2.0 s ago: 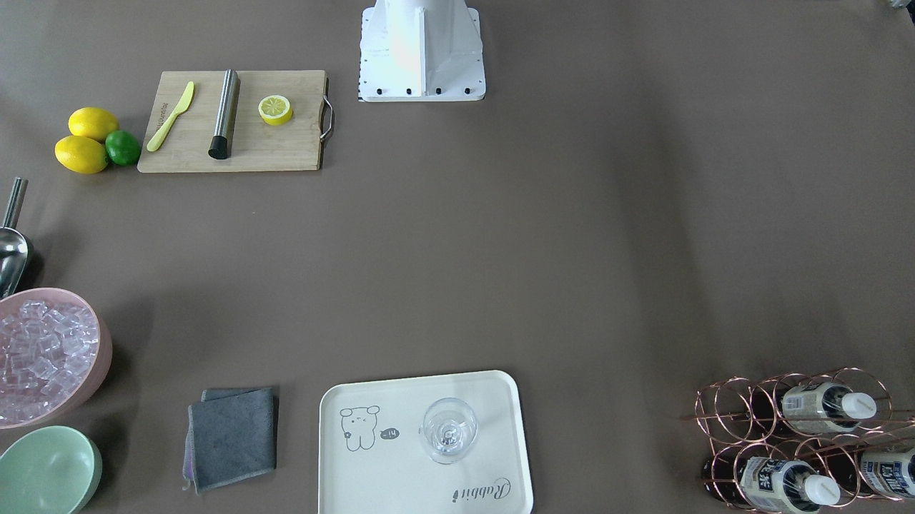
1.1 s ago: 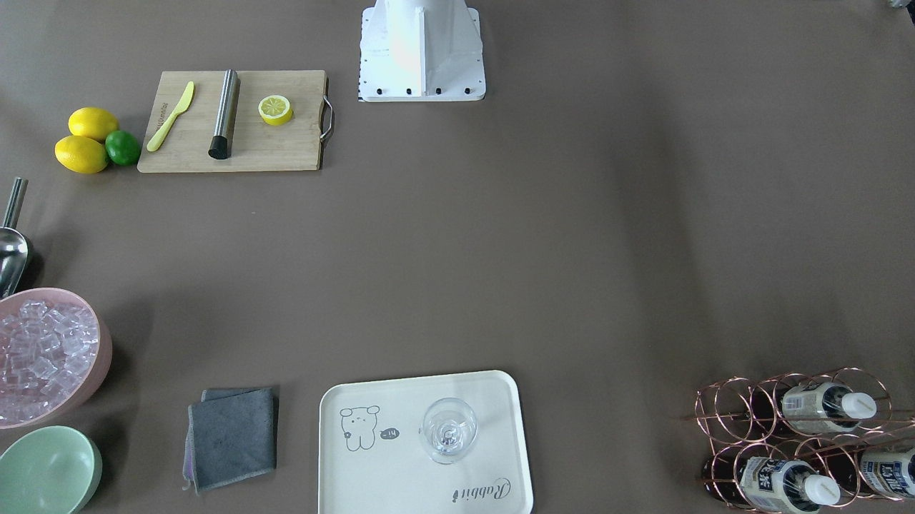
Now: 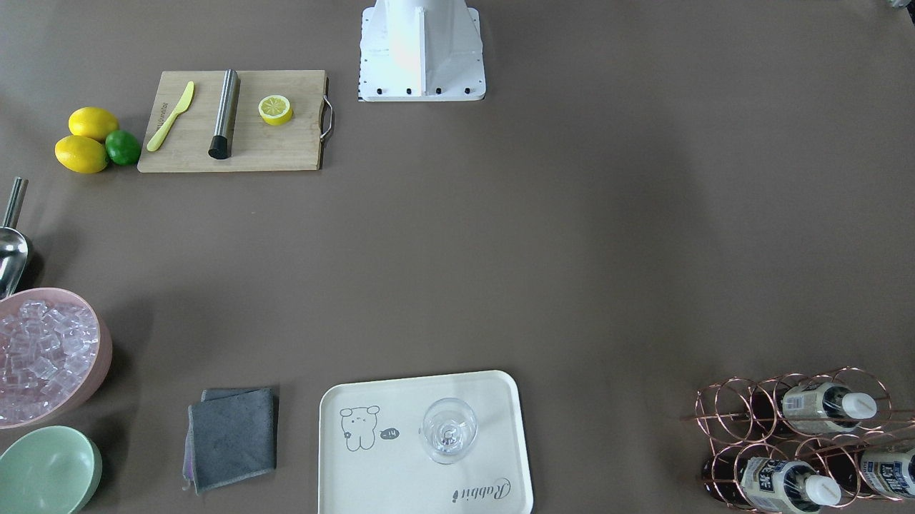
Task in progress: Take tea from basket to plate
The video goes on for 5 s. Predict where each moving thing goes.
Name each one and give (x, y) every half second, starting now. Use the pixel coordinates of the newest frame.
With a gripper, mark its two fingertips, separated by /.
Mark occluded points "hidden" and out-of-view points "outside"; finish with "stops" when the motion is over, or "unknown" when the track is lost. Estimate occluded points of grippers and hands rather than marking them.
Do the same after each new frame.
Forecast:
copper wire basket: (805, 440) (805, 440) (805, 440) (805, 440) (805, 440) (805, 440) (805, 440) (805, 423) (800, 393) (784, 336) (710, 272)
tea bottle with white cap: (771, 483) (771, 483) (771, 483) (771, 483) (771, 483) (771, 483) (771, 483) (773, 468) (769, 438) (747, 374) (671, 311)
tea bottle with white cap: (809, 407) (809, 407) (809, 407) (809, 407) (809, 407) (809, 407) (809, 407) (813, 390) (812, 360) (796, 299) (718, 238)
tea bottle with white cap: (875, 470) (875, 470) (875, 470) (875, 470) (875, 470) (875, 470) (875, 470) (877, 456) (877, 427) (870, 366) (792, 298)
robot's left gripper: outside outside outside outside outside outside outside outside outside outside (900, 184)/(883, 169)

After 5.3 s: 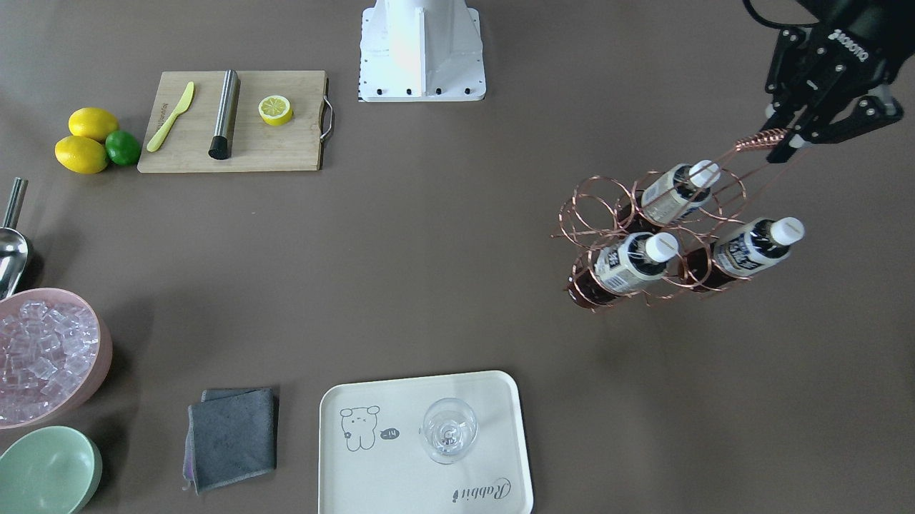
copper wire basket: (661, 231) (553, 208) (480, 192) (424, 181) (405, 169) (413, 161) (411, 164) stops
tea bottle with white cap: (620, 270) (507, 244) (429, 225) (369, 209) (349, 196) (358, 188) (356, 195) (355, 201) stops
tea bottle with white cap: (666, 198) (558, 178) (484, 165) (427, 157) (406, 145) (412, 135) (408, 140) (405, 144) stops
tea bottle with white cap: (739, 254) (625, 229) (547, 215) (486, 206) (461, 194) stops
robot's left gripper: (776, 164)/(764, 150) (553, 120)/(547, 106) (448, 98)/(445, 84) (410, 96)/(409, 83) (401, 101)/(400, 87) (398, 109)/(398, 96) (399, 114)/(398, 101) (400, 118)/(400, 105) stops
robot's right gripper: outside outside outside outside (22, 194)/outside (196, 195)/(149, 186) (319, 188)/(268, 175) (349, 185)/(300, 173) (372, 187)/(325, 176) (366, 186)/(339, 179) (360, 187)/(339, 182)

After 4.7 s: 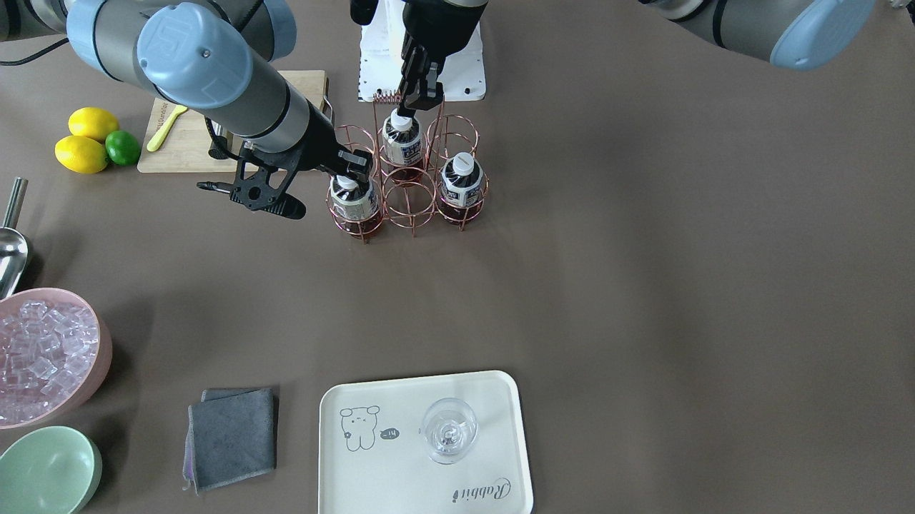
copper wire basket: (407, 170) (407, 171) (407, 171) (409, 170) (410, 169) (402, 171) (406, 171) (433, 170) (523, 188) (613, 206) (685, 236)
tea bottle with white cap: (355, 203) (354, 205) (353, 207) (348, 213) (343, 221) (345, 329) (347, 409) (350, 446) (349, 441) stops
tea bottle with white cap: (402, 146) (401, 146) (400, 147) (403, 146) (406, 146) (403, 148) (411, 149) (438, 148) (530, 161) (622, 174) (694, 200)
tea bottle with white cap: (460, 187) (461, 186) (462, 186) (462, 187) (463, 189) (457, 198) (463, 204) (494, 204) (592, 215) (690, 226) (762, 253)
robot's left gripper: (403, 122)/(402, 109) (403, 122)/(402, 109) (404, 124)/(404, 111) (405, 124)/(404, 111) (405, 123)/(404, 110) (406, 120)/(405, 107) (408, 107)/(407, 94) (451, 111)/(449, 98) (569, 112)/(562, 98) (724, 124)/(713, 111) (886, 155)/(871, 141)
robot's right gripper: (363, 186)/(342, 181) (359, 188)/(338, 183) (359, 187)/(339, 182) (335, 177)/(313, 171) (342, 189)/(317, 182) (350, 302)/(322, 296) (358, 394)/(330, 390) (361, 425)/(332, 426) (372, 422)/(330, 424) (393, 397)/(318, 404) (266, 320)/(190, 334)

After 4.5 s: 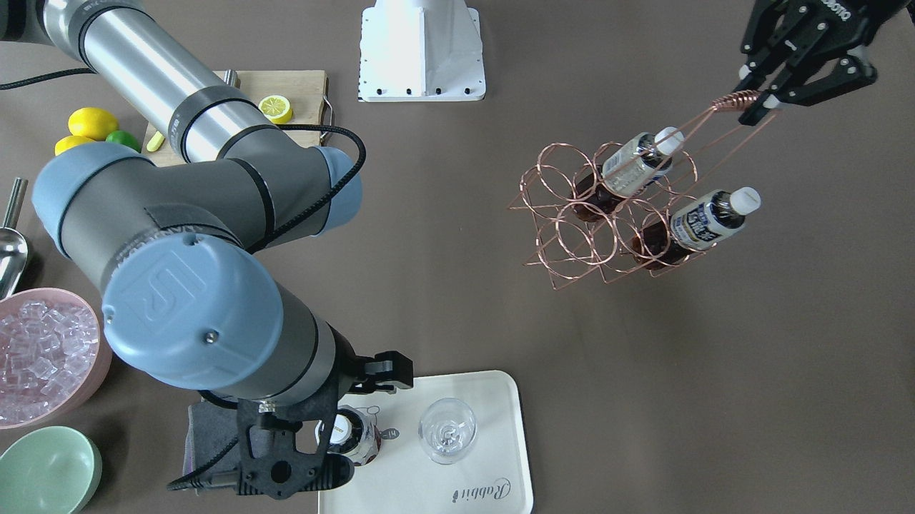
copper wire basket: (618, 207) (688, 237) (758, 268) (788, 314) (792, 372) (795, 429) (788, 431) (780, 430) (772, 428) (766, 425) (761, 423)
tea bottle with white cap: (626, 174) (698, 201) (769, 228) (801, 274) (806, 333) (810, 392) (801, 395) (791, 395) (780, 395) (767, 392) (757, 389)
tea bottle with white cap: (695, 227) (765, 254) (836, 281) (866, 331) (870, 396) (873, 462) (867, 465) (860, 465) (853, 464) (842, 460) (832, 456)
robot's left gripper: (733, 125)/(721, 112) (892, 158)/(877, 144) outside outside outside outside outside outside outside/(912, 396) outside/(911, 402) outside/(904, 391)
robot's right gripper: (391, 395)/(315, 401) (256, 316)/(180, 329) (18, 230)/outside outside outside outside stops

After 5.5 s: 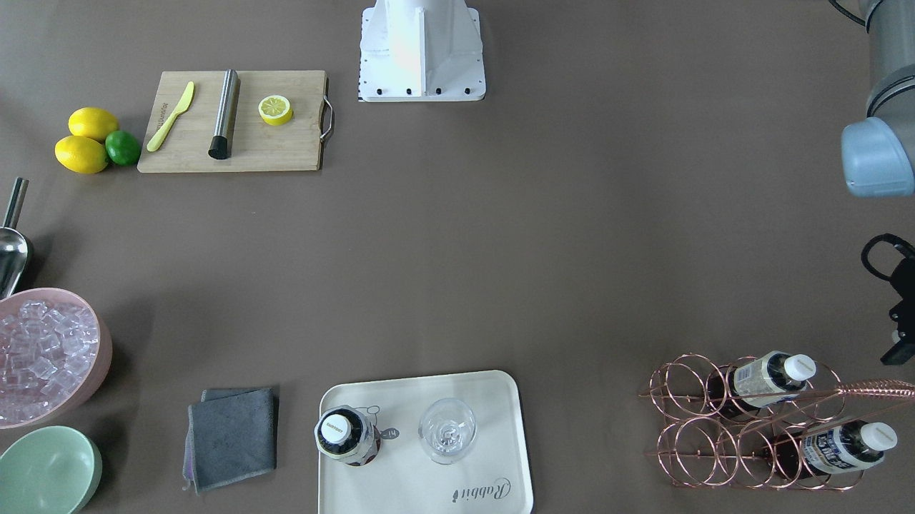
robot's left gripper: outside/(895, 369) outside/(895, 362) outside/(907, 360) outside outside outside outside outside stops

